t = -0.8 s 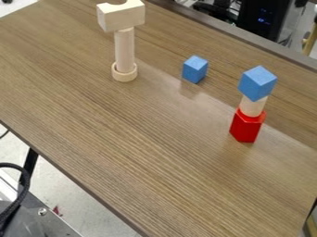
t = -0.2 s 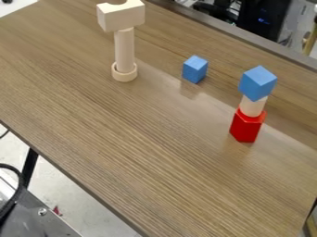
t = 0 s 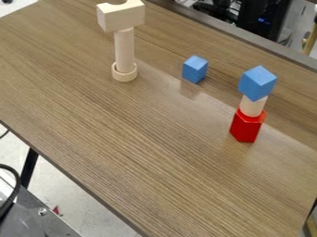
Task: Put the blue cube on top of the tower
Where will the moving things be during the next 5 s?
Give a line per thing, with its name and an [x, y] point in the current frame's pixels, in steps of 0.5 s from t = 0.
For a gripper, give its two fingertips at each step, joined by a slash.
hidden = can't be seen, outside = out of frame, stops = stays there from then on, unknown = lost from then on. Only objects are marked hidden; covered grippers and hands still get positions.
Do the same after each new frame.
blue cube: [195, 69] [195, 69] [195, 69] [195, 69] [195, 69] [195, 69] [195, 69] [207, 42] [258, 1] [263, 6] [256, 22]
black gripper: outside outside [186, 29]/[214, 47] [176, 44]/[204, 61] [174, 51]/[201, 68] [175, 57]/[200, 73] [179, 65]/[200, 77] [191, 44]/[213, 54] [243, 0]/[267, 6] [245, 2]/[271, 16] [237, 15]/[262, 35]

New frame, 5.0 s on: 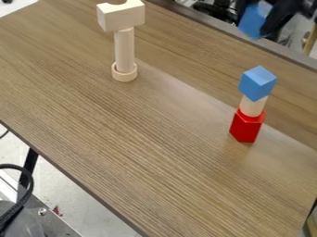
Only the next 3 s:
blue cube: [256, 22] [255, 51] [266, 58] [274, 57] [273, 55] [267, 58] [263, 63]
black gripper: [237, 15]/[262, 35] [237, 44]/[260, 64] [246, 51]/[270, 71] [254, 50]/[279, 70] [254, 49]/[278, 68] [248, 52]/[272, 71] [244, 58]/[267, 76]

